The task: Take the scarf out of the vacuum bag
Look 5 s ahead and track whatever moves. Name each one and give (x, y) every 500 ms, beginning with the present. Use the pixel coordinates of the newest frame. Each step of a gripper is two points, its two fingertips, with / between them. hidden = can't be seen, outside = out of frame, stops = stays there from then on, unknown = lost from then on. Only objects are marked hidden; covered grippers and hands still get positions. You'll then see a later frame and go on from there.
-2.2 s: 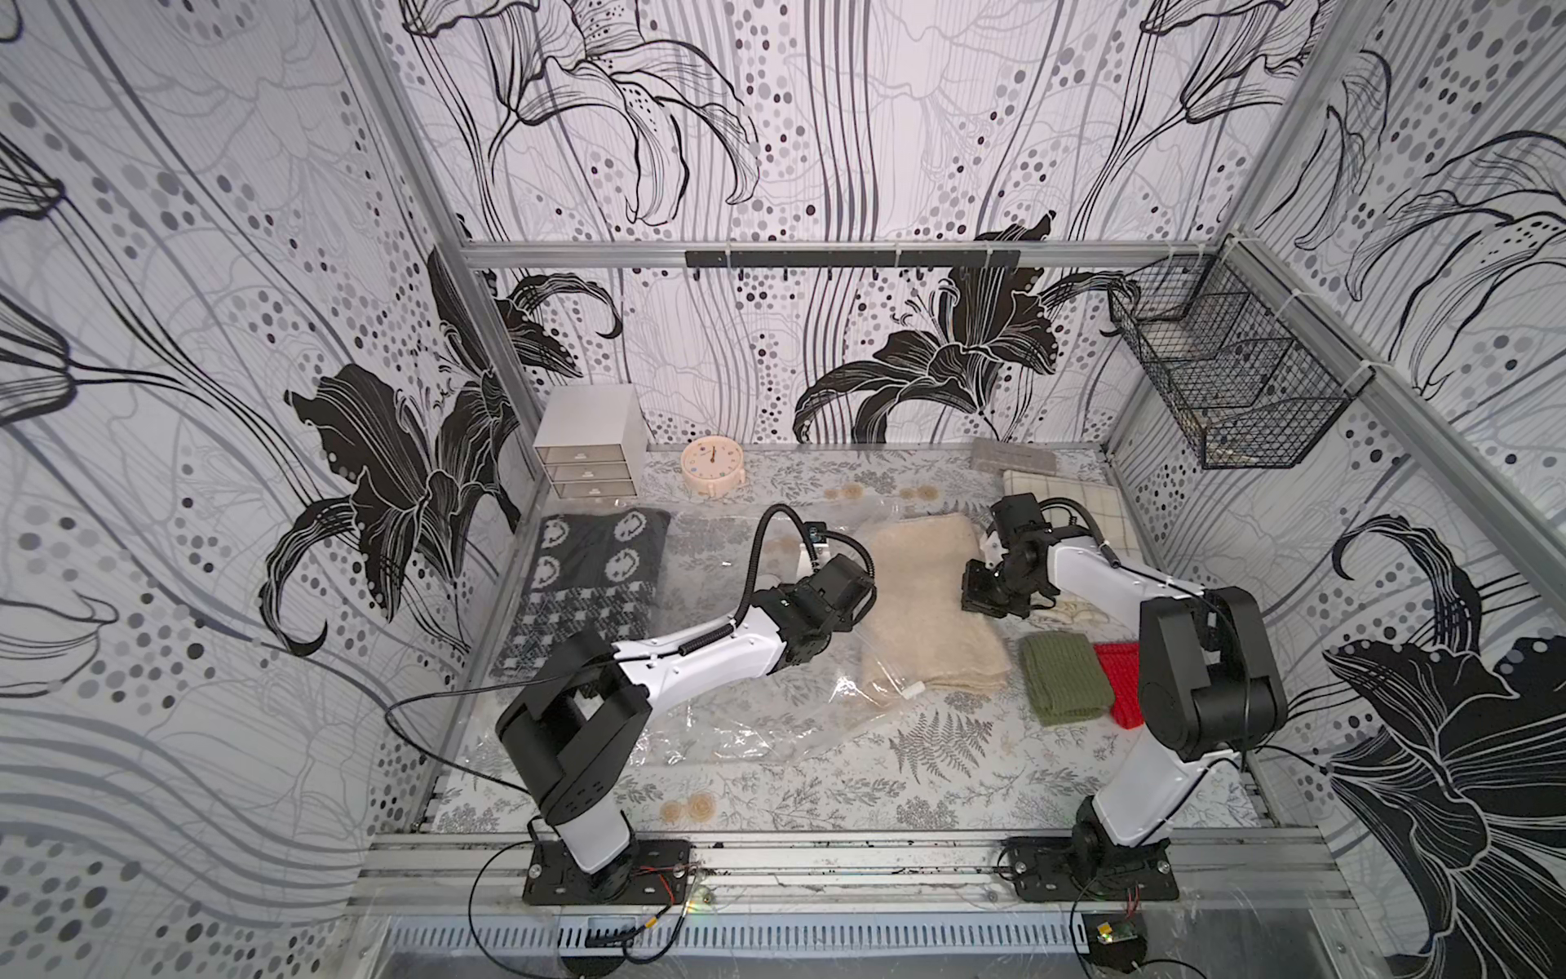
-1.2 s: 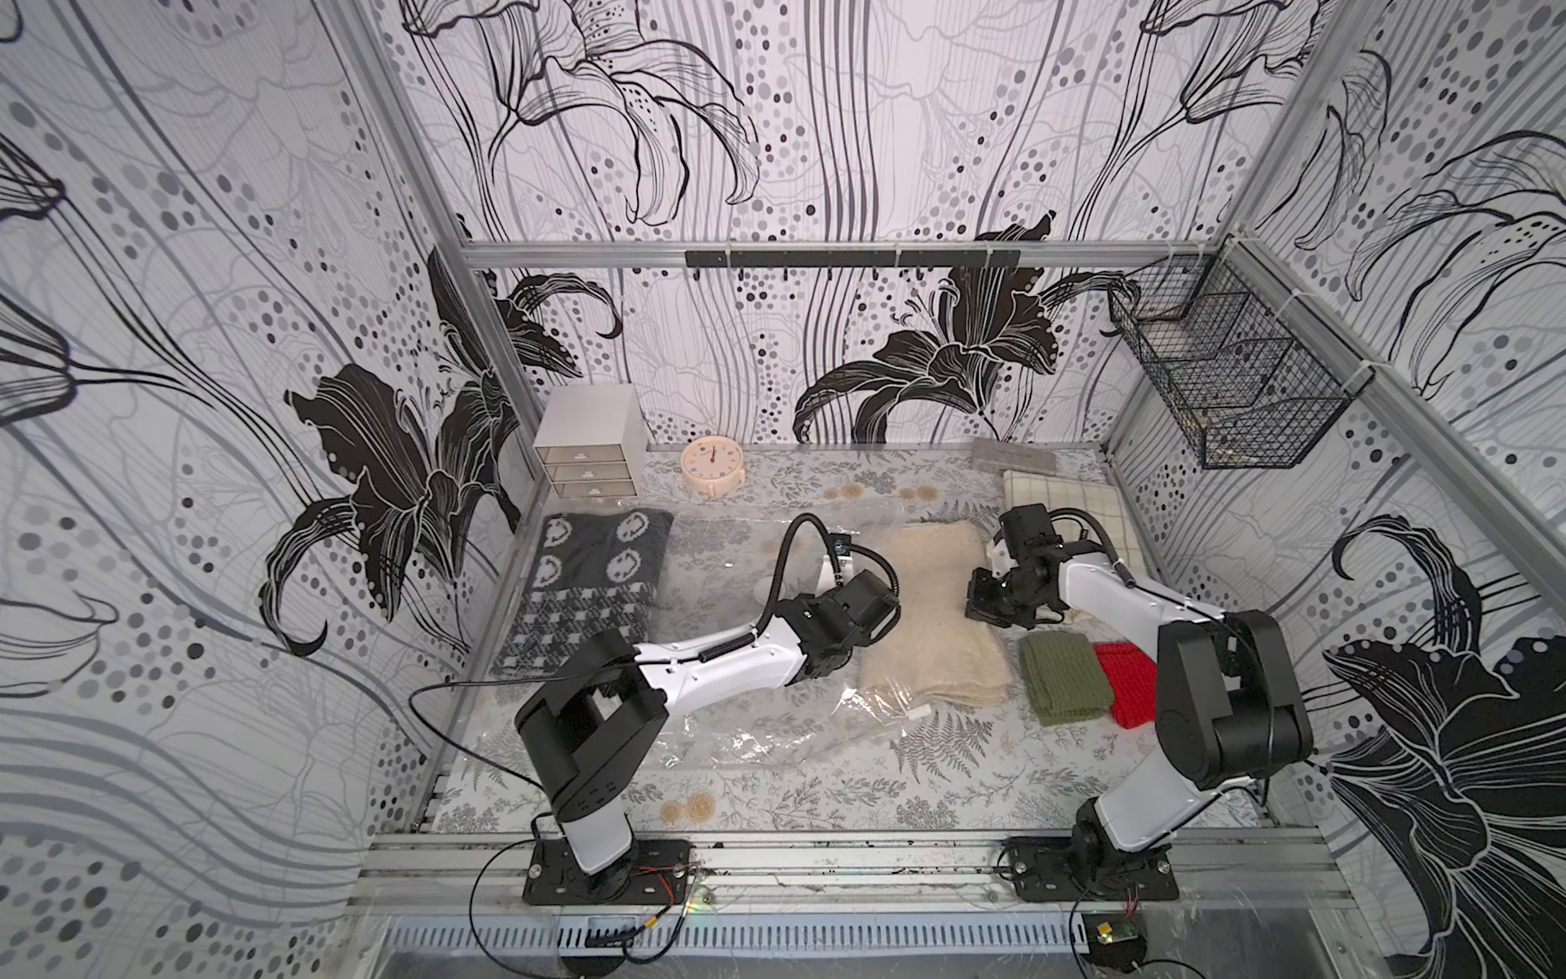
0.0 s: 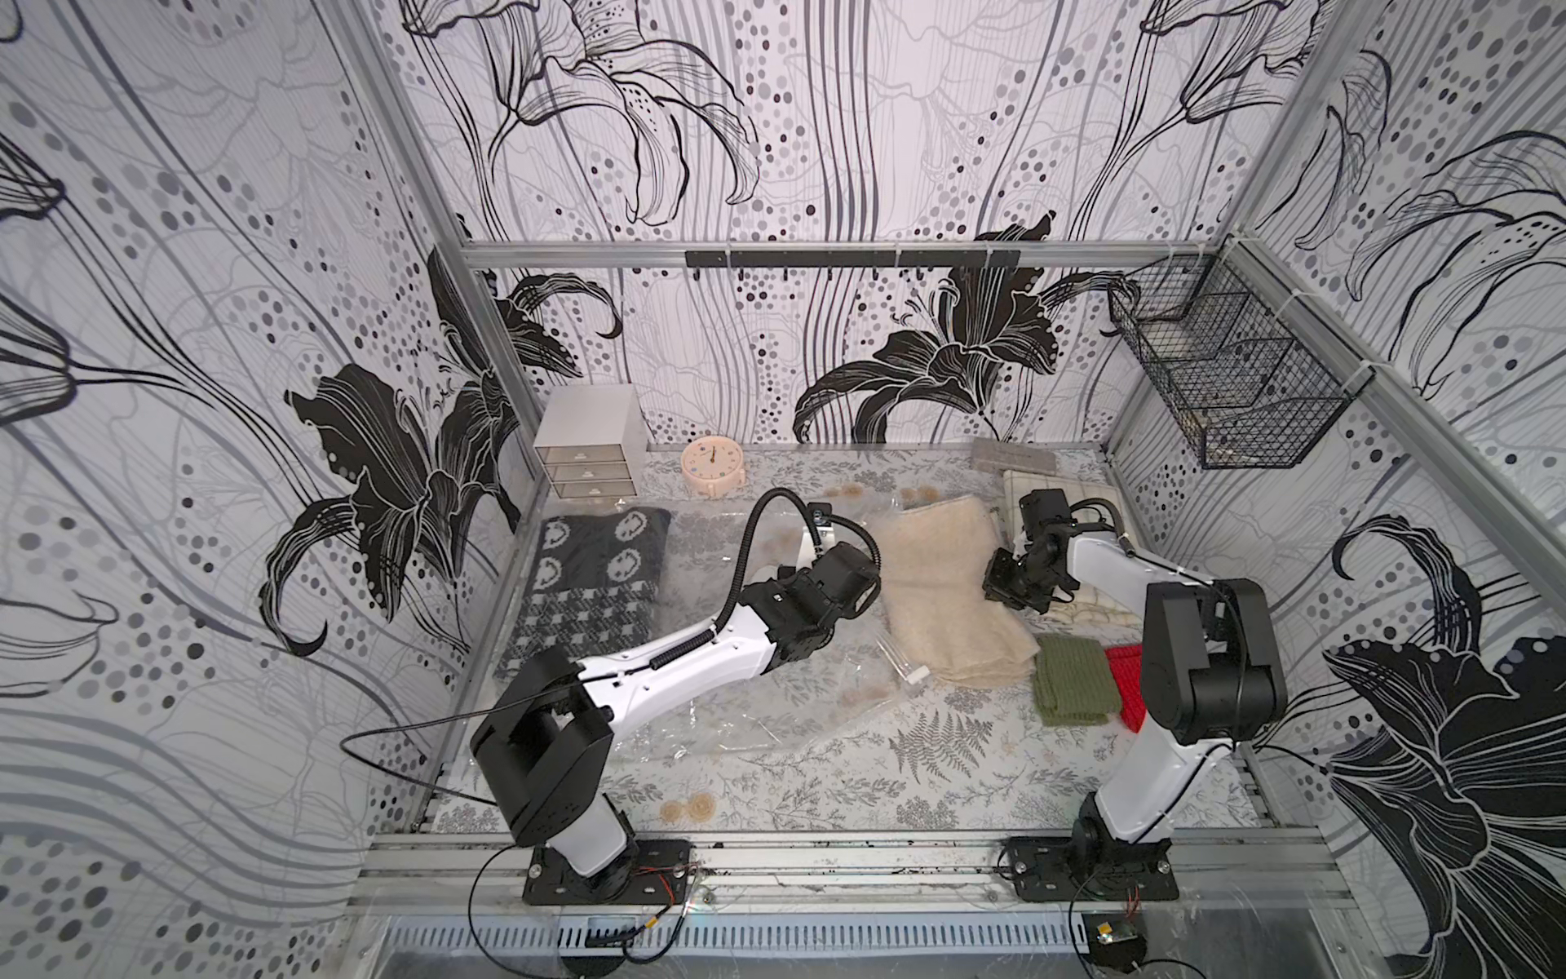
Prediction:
clear plastic vacuum bag: (697, 631) (697, 631) (697, 631) (697, 631) (697, 630) (696, 626) (695, 619) (695, 611) (700, 600) (716, 585) (723, 586)
robot's left gripper: (820, 568)/(822, 568) (806, 559)/(808, 559) (799, 561)/(801, 561) (818, 569)/(820, 569) (817, 567)/(819, 567) (803, 556)/(805, 556) (780, 546)/(782, 546) (766, 533)/(768, 533) (753, 506)/(755, 506) (761, 465)/(763, 465) (792, 474)/(794, 474)
robot's right gripper: (990, 596)/(992, 597) (995, 599)/(998, 600) (983, 569)/(996, 576) (960, 561)/(971, 564) (927, 582)/(927, 582) (949, 578)/(949, 578) (951, 576)/(951, 576) (955, 576)/(955, 576) (959, 575)/(959, 575) (959, 568)/(959, 568) (967, 574)/(976, 577)

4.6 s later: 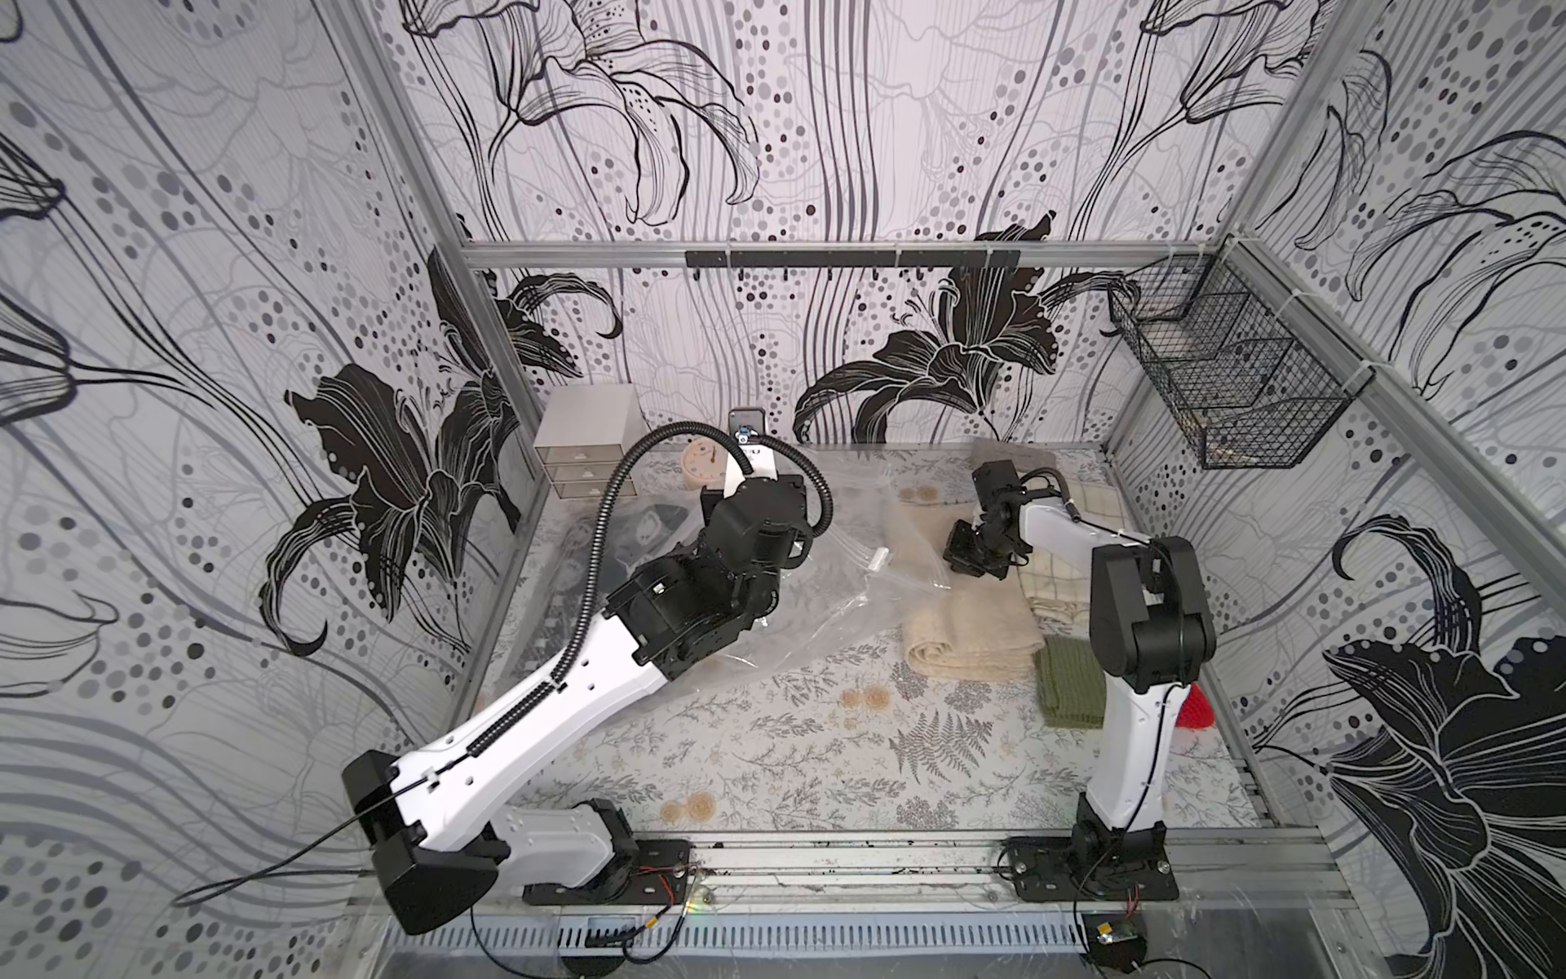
beige folded scarf: (969, 592) (969, 592) (967, 592) (959, 558) (964, 556) (964, 553) (949, 553) stops
clear plastic vacuum bag: (719, 583) (724, 587) (724, 592) (722, 592) (722, 592) (732, 607) (739, 622) stops
black and white patterned scarf: (595, 592) (602, 592) (602, 595) (602, 595) (602, 595) (607, 595) (622, 597) stops
robot's left gripper: (764, 462)/(767, 462) (793, 474)/(796, 474) (793, 483)/(795, 483) (783, 488)/(785, 488) (784, 489)/(787, 489) (828, 517)/(831, 518) (872, 553)/(874, 554) (881, 546)/(883, 547) stops
robot's right gripper: (956, 567)/(956, 567) (967, 590)/(978, 594) (949, 620)/(961, 625) (944, 582)/(956, 586) (947, 561)/(959, 567) (956, 511)/(965, 515) (909, 589)/(917, 591) (871, 624)/(880, 626) (864, 621)/(875, 623) (882, 642)/(893, 642) (874, 637)/(884, 637)

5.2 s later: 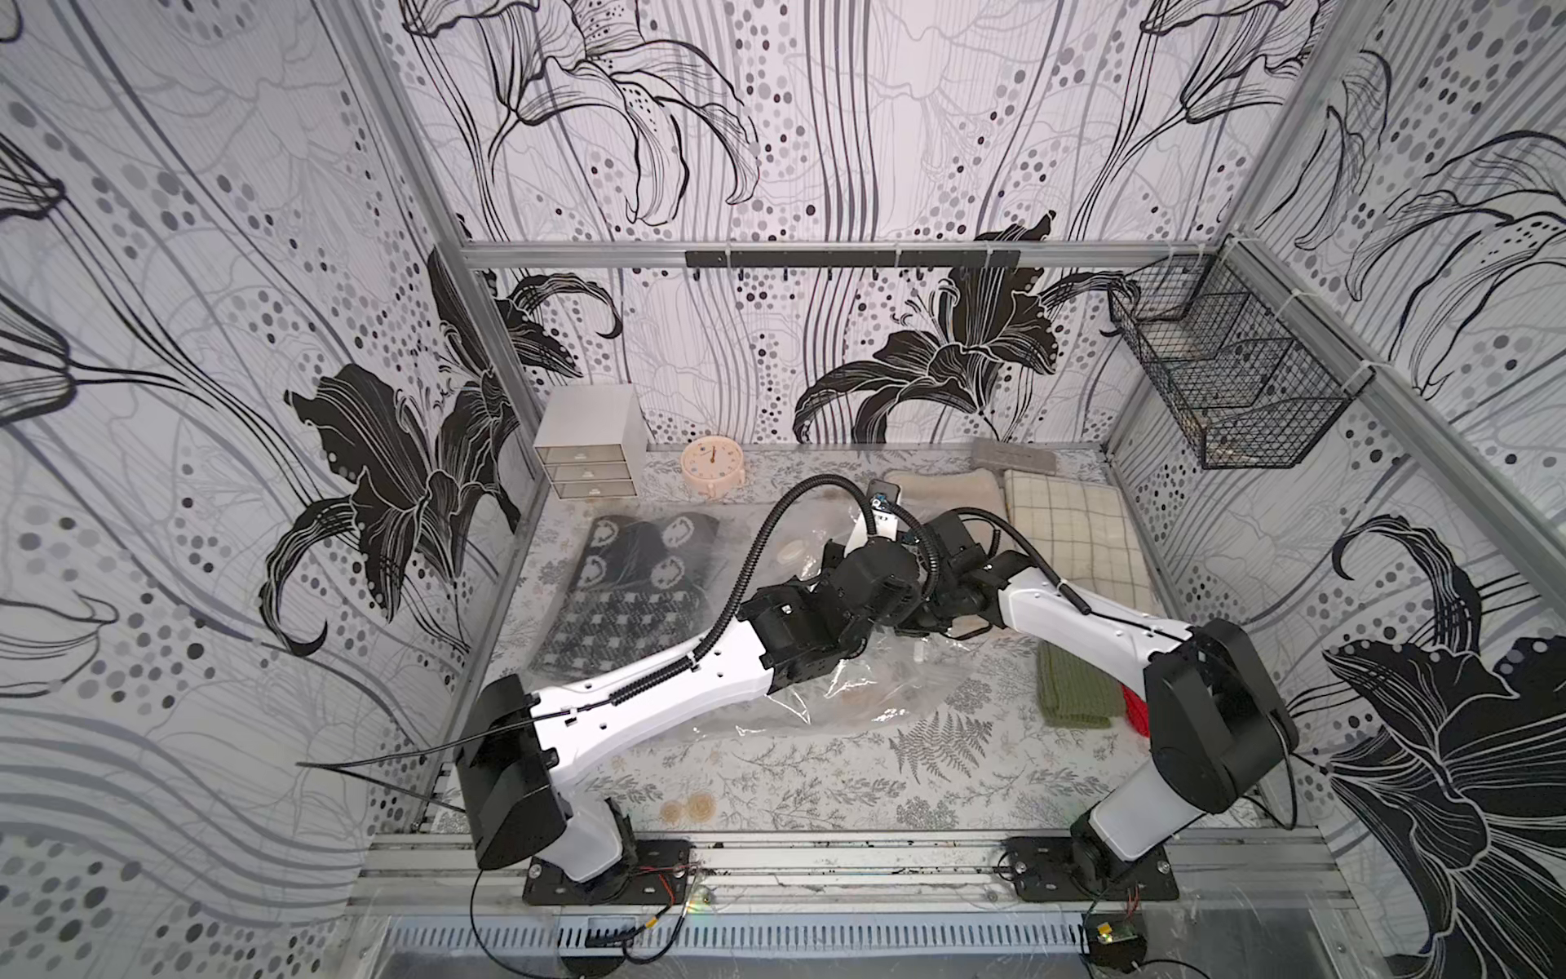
clear plastic vacuum bag: (746, 619) (752, 619) (764, 619) (796, 617) (798, 617) (795, 617) (793, 617) (782, 618) (777, 623) (782, 632) (791, 636)
black and white patterned scarf: (631, 597) (635, 597) (646, 598) (679, 600) (685, 602) (685, 602) (683, 602) (672, 604) (670, 614) (688, 635) (709, 642)
robot's left gripper: (884, 540)/(887, 541) (885, 540)/(887, 541) (904, 535)/(906, 536) (915, 513)/(917, 513) (917, 517)/(919, 518) (918, 518)/(921, 519) (917, 523)/(919, 524) (914, 526)/(916, 527) (906, 531)/(908, 532) (885, 541)/(887, 541) (880, 544)/(882, 545)
robot's right gripper: (866, 624)/(875, 625) (850, 647)/(859, 648) (833, 637)/(844, 639) (802, 627)/(813, 631) (770, 628)/(785, 636) (745, 613)/(760, 624) (732, 607)/(746, 619) (706, 599)/(719, 610) (701, 611)/(703, 612) (720, 644)/(722, 645) (741, 639)/(742, 640)

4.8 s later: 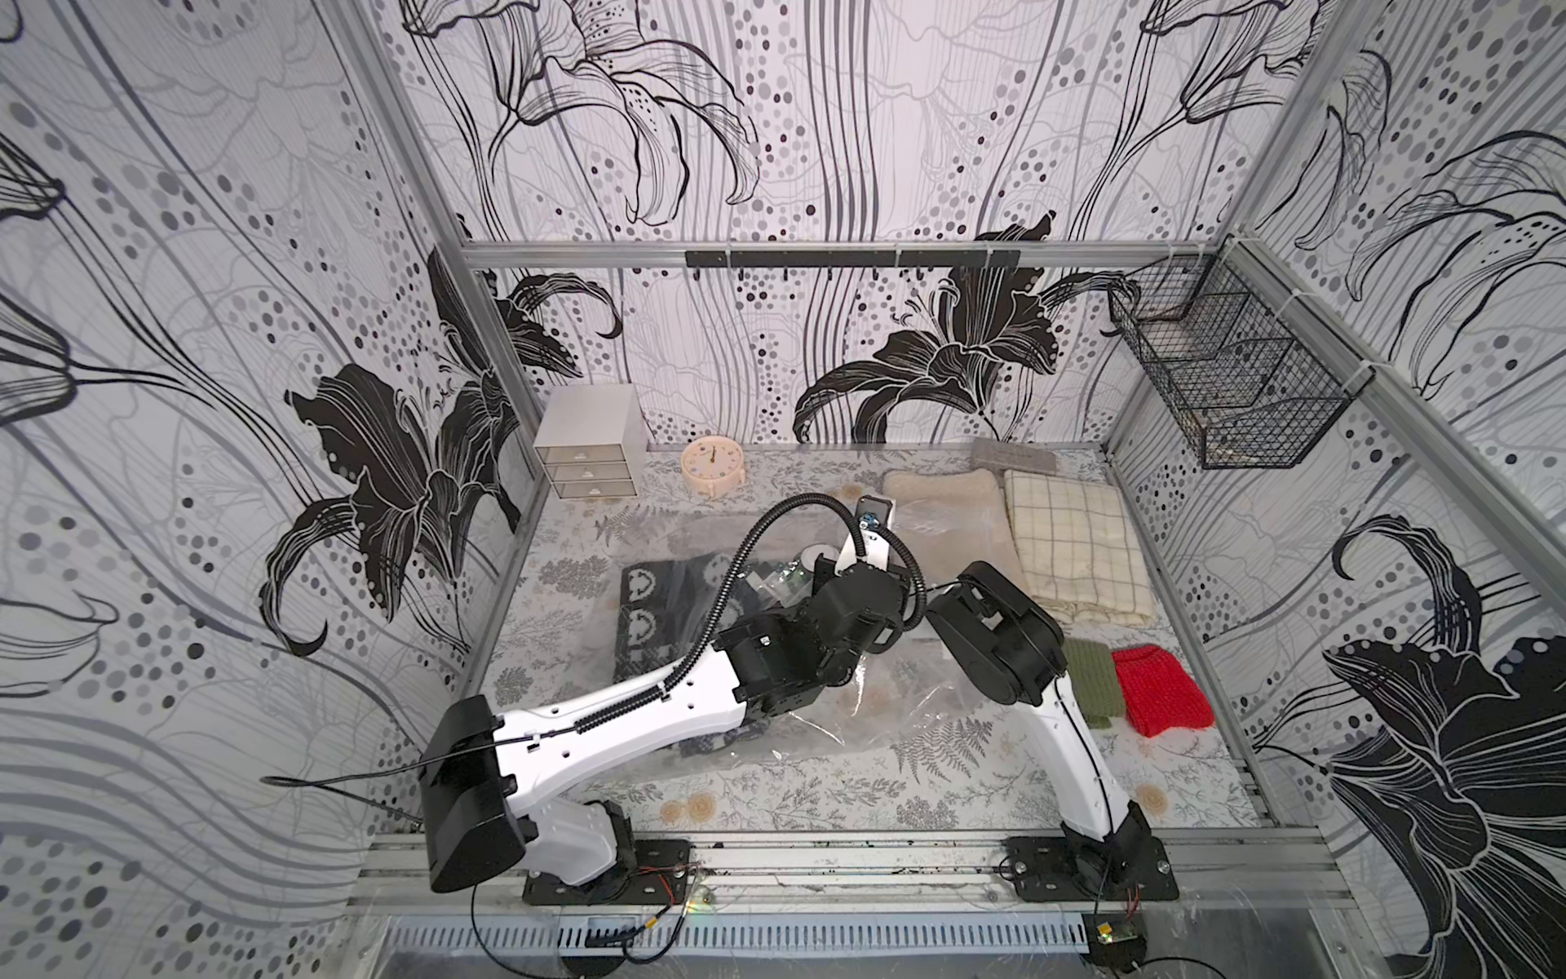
black and white patterned scarf: (702, 644) (719, 639) (731, 634) (745, 630) (734, 623) (711, 621) (722, 626) (743, 630) (746, 631) (717, 627) (721, 629)
robot's left gripper: (880, 545)/(883, 545) (877, 542)/(879, 543) (875, 542)/(877, 542) (889, 554)/(891, 554) (866, 554)/(868, 554) (843, 560)/(845, 561) (841, 563)/(843, 563) (842, 565)/(844, 565) (835, 570)/(837, 570) (823, 570)/(825, 570) (821, 576)/(823, 576)
robot's right gripper: (733, 643)/(734, 644) (750, 629)/(751, 630) (766, 632)/(768, 633) (779, 632)/(781, 633) (767, 620)/(769, 621) (744, 624)/(746, 624) (754, 632)/(756, 632) (782, 630)/(784, 631) (784, 628)/(786, 629) (750, 625)/(752, 626) (756, 631)/(758, 632)

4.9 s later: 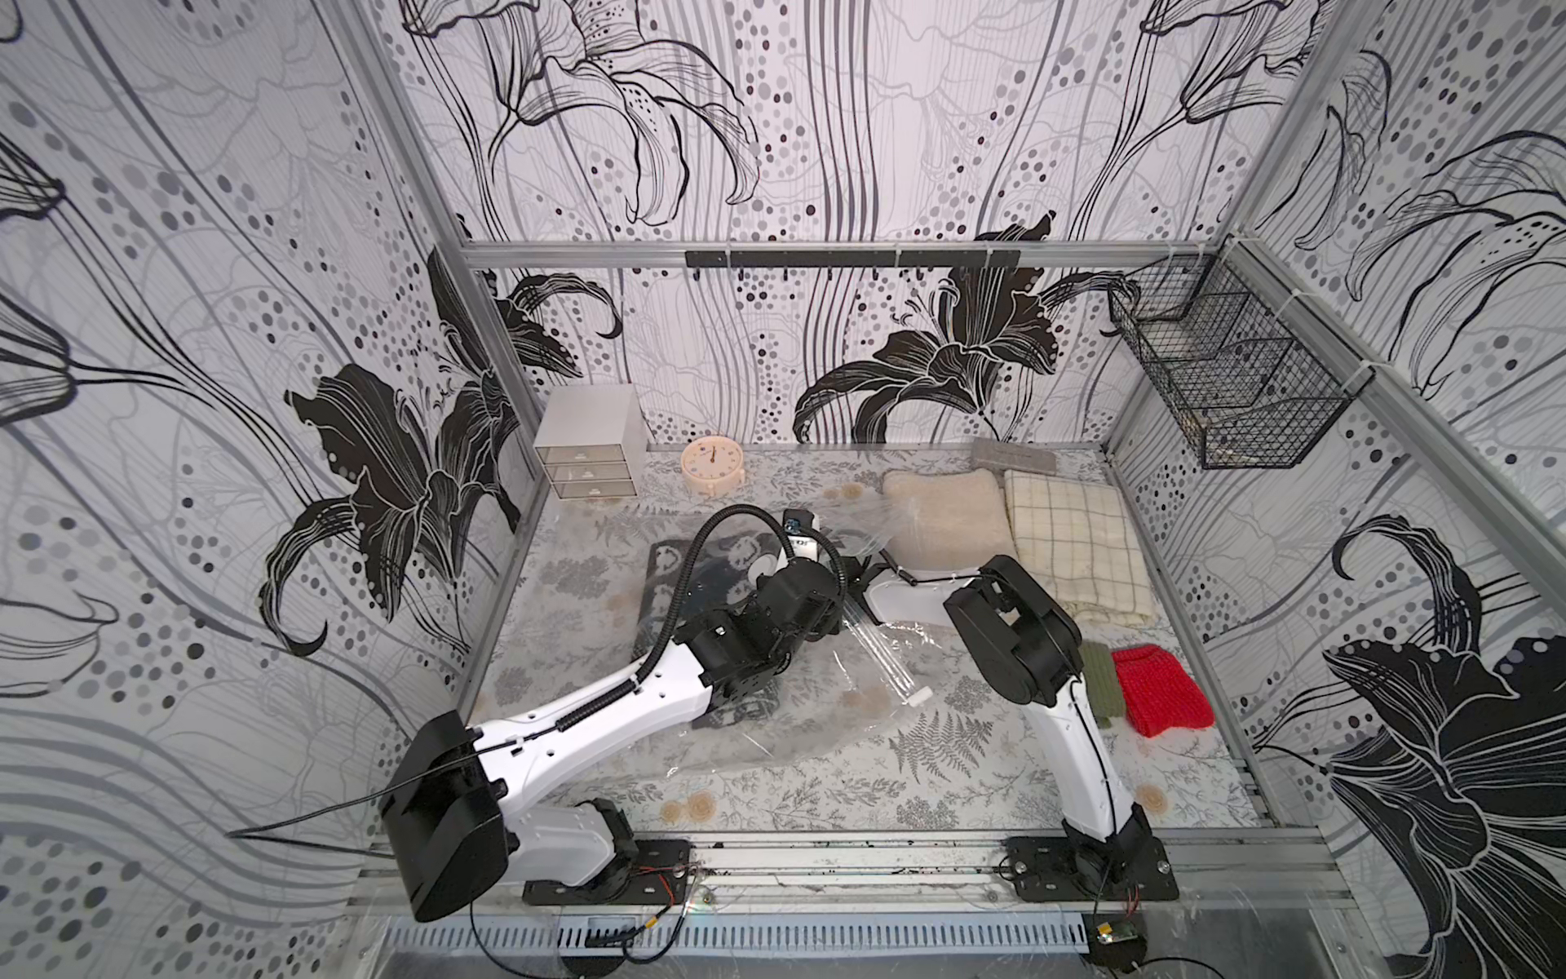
black and white patterned scarf: (717, 627) (743, 633) (765, 636) (746, 636) (738, 637) (765, 639) (773, 641) stops
robot's right gripper: (752, 630)/(754, 630) (785, 635)/(787, 635) (799, 636)/(801, 637) (777, 635)/(779, 635) (770, 635)/(772, 635) (800, 637)/(801, 638) (816, 639)/(818, 639) stops

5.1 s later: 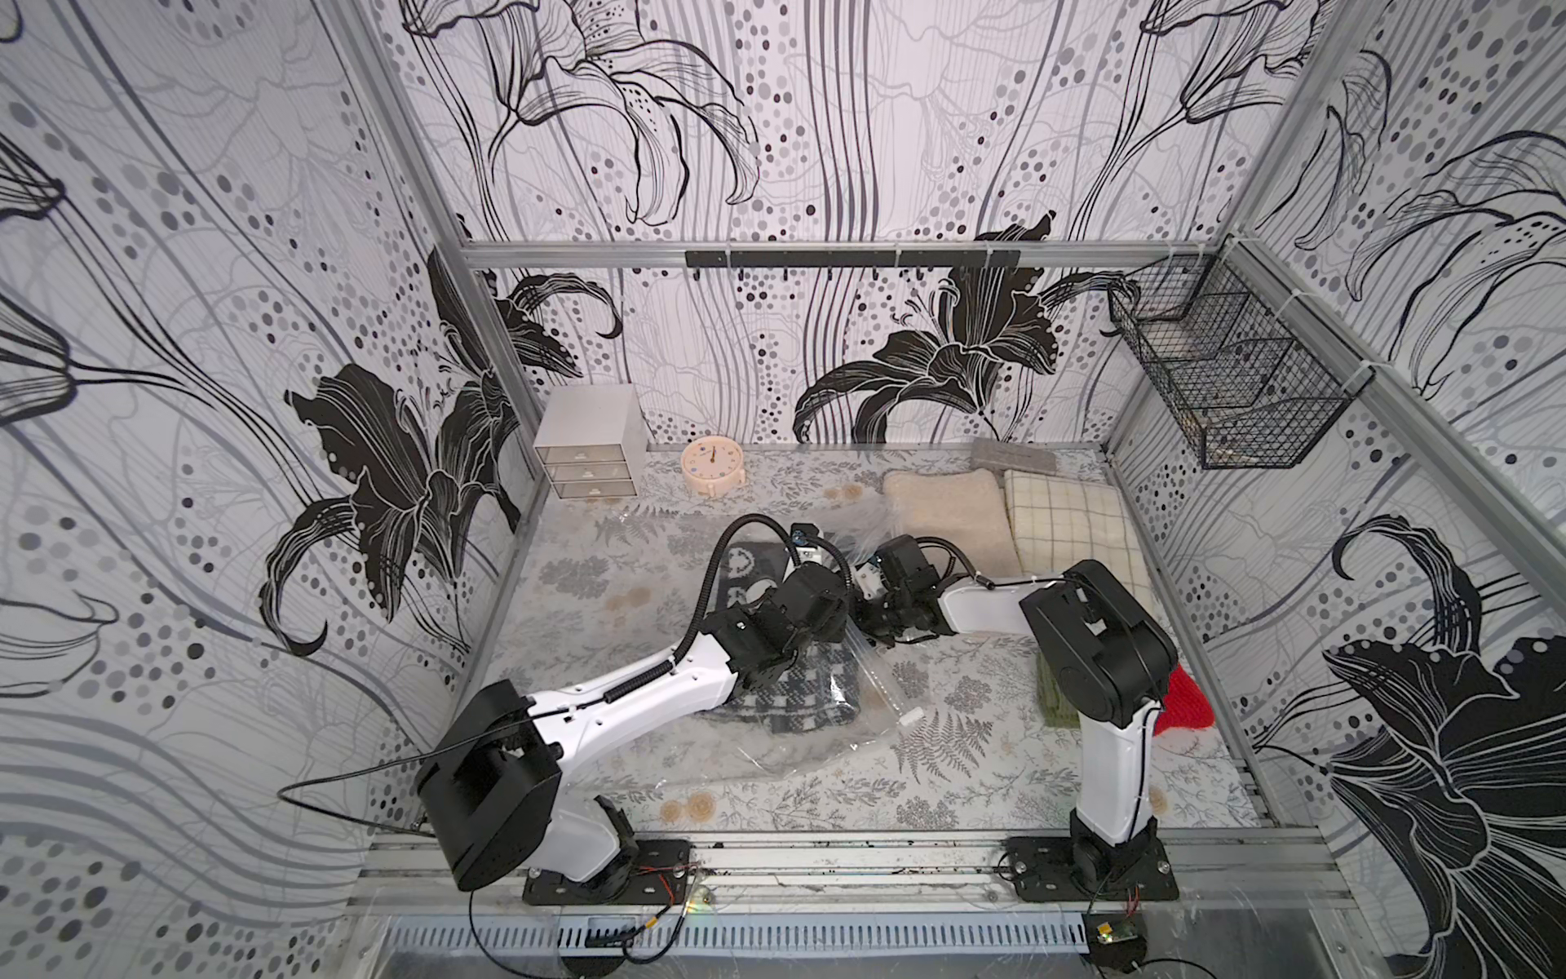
robot's right gripper: (826, 634)/(828, 635) (818, 630)/(820, 631) (837, 633)/(839, 634) (844, 630)/(846, 631) (860, 643)/(862, 644) (841, 644)/(843, 644) (817, 634)/(819, 635) (798, 635)/(801, 636) (818, 633)/(820, 633) (823, 631)/(825, 632) (831, 633)/(834, 633)

